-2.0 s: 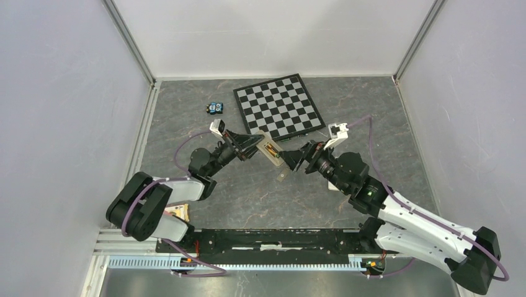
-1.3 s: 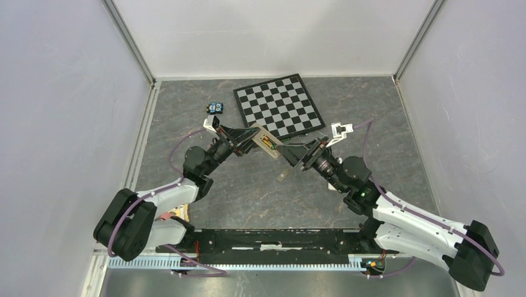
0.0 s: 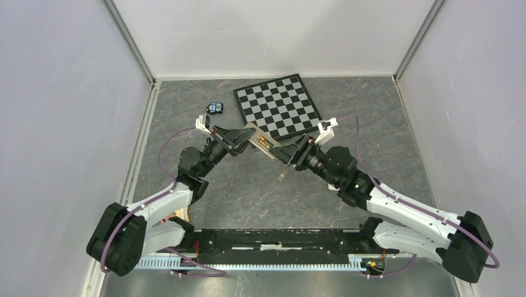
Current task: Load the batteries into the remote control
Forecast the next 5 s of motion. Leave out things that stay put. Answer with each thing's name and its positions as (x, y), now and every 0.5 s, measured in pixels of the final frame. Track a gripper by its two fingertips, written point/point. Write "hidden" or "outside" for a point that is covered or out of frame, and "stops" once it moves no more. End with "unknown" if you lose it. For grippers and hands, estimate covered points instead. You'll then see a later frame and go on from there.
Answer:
beige remote control: (262, 141) (265, 145) (265, 145) (265, 145) (264, 145) (264, 147) (266, 155) (260, 163) (255, 168) stops
robot's left gripper: (256, 131)/(256, 129) (259, 134)/(258, 132) (259, 135)/(259, 133) (259, 134)/(259, 132) (259, 133)/(258, 131) (257, 133)/(256, 130) (260, 141)/(261, 140) (257, 151)/(258, 151) (251, 156)/(253, 157) stops
robot's right gripper: (272, 148)/(279, 150) (274, 152)/(284, 153) (279, 151)/(290, 151) (274, 149)/(285, 148) (272, 147)/(277, 147) (270, 146)/(275, 146) (269, 152)/(284, 147) (284, 154)/(299, 148) (287, 170)/(294, 166) (286, 167)/(289, 164) (287, 166)/(287, 165)

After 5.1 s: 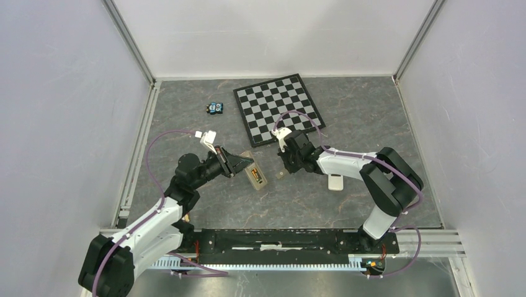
beige battery cover: (282, 173) (286, 166) (292, 167) (292, 168) (288, 167) (284, 165) (280, 164) (279, 162) (279, 159) (283, 138) (286, 131)
robot's left gripper: (250, 159)/(252, 159) (247, 156)/(249, 155) (259, 162)/(260, 160) (256, 165)/(259, 160) (245, 175)/(256, 159) (235, 181)/(247, 167) (266, 163)/(276, 158) (274, 163)/(279, 161) (276, 164)/(276, 164) (279, 140)/(279, 140) (282, 131)/(282, 131)
robot's right gripper: (287, 165)/(287, 165) (290, 160)/(290, 160) (298, 161)/(298, 161) (297, 161)/(297, 161) (295, 163)/(295, 163) (291, 160)/(291, 160) (284, 159)/(284, 159) (282, 159)/(282, 159) (280, 156)/(284, 155) (294, 132)/(304, 135) (294, 126)/(298, 132)

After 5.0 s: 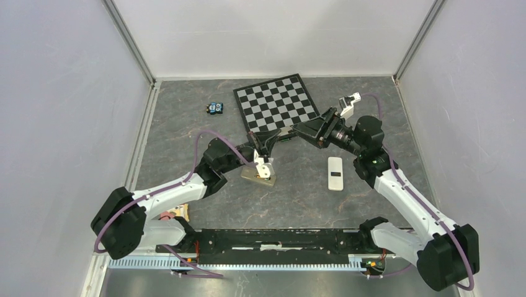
beige battery cover: (286, 130) (289, 135) (291, 135) (292, 135) (294, 135) (294, 136) (294, 138) (294, 137) (294, 136) (288, 146) (284, 154)
robot's left gripper: (282, 131)/(282, 131) (286, 135)/(286, 135) (286, 132)/(287, 144) (272, 129)/(287, 150) (283, 135)/(290, 136) (286, 135)/(290, 134) (283, 135)/(288, 133) (288, 138)/(292, 136) (294, 139)/(294, 139) (280, 149)/(280, 149) (280, 156)/(280, 156)
robot's right gripper: (294, 126)/(297, 132) (292, 131)/(293, 133) (292, 135)/(292, 135) (296, 126)/(296, 126) (299, 132)/(299, 132) (300, 131)/(300, 131) (301, 134)/(301, 134) (301, 133)/(301, 133) (299, 131)/(300, 133) (293, 150)/(299, 144) (286, 156)/(289, 151)

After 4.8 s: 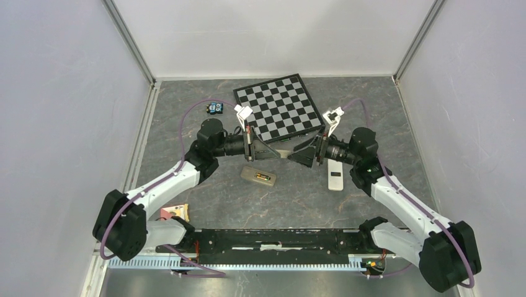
beige battery cover: (284, 153) (282, 154) (282, 154) (281, 158) (277, 174) (269, 178) (264, 174) stops
robot's left gripper: (280, 155)/(280, 155) (280, 156)/(280, 156) (279, 155)/(279, 155) (278, 155)/(279, 155) (247, 152)/(258, 149) (227, 167)/(241, 160) (229, 169)/(243, 162) stops
robot's right gripper: (288, 156)/(293, 149) (286, 154)/(288, 151) (286, 154)/(287, 152) (287, 153)/(287, 153) (284, 167)/(284, 167) (271, 178)/(271, 178) stops

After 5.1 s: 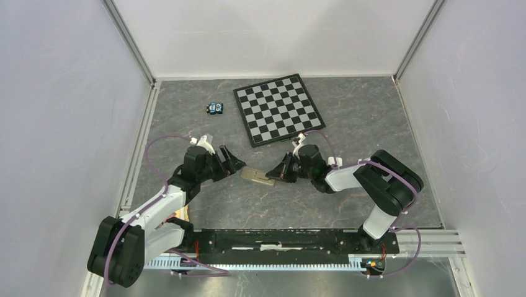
beige remote control: (258, 176) (257, 176) (257, 177) (257, 177) (257, 177) (257, 177) (257, 177) (257, 177) (257, 177) (257, 177) (268, 169)
robot's left gripper: (231, 170)/(244, 164) (232, 170)/(245, 164) (232, 170)/(245, 164) (232, 170)/(245, 164) (232, 170)/(245, 164) (232, 171)/(246, 165) (232, 172)/(245, 166) (231, 172)/(245, 165) (231, 171)/(244, 164) (218, 164)/(234, 156) (198, 163)/(216, 151)
robot's right gripper: (268, 176)/(268, 176) (265, 175)/(266, 175) (264, 173)/(269, 175) (269, 172)/(272, 173) (270, 173)/(271, 173) (270, 176)/(270, 176) (269, 175)/(269, 175) (266, 172)/(266, 172) (267, 175)/(267, 175) (259, 173)/(273, 160) (257, 182)/(261, 170)

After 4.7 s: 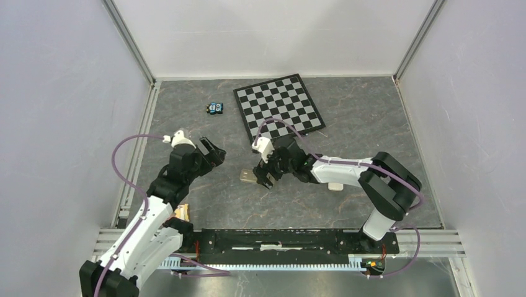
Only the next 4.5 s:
beige remote control: (257, 177) (276, 163) (294, 148) (362, 156) stops
beige battery cover: (262, 178) hidden hidden (362, 161) stops
white remote control: (335, 174) (335, 174) (335, 174) (334, 173) (334, 172) (334, 172) (334, 172) (324, 172) (298, 172) (267, 173)
robot's left gripper: (206, 162)/(223, 151) (197, 163)/(215, 151) (197, 163)/(215, 152) (201, 164)/(220, 153) (204, 163)/(223, 153) (205, 161)/(223, 152) (204, 162)/(223, 153) (208, 163)/(226, 154) (240, 171)/(253, 165) (253, 171)/(261, 166)
robot's right gripper: (258, 181)/(267, 163) (257, 180)/(261, 171) (285, 153)/(295, 148) (348, 150)/(359, 151) (353, 154)/(371, 159) (331, 157)/(352, 160) (328, 169)/(348, 173) (327, 167)/(339, 169) (281, 177)/(289, 170) (256, 175)/(262, 165)

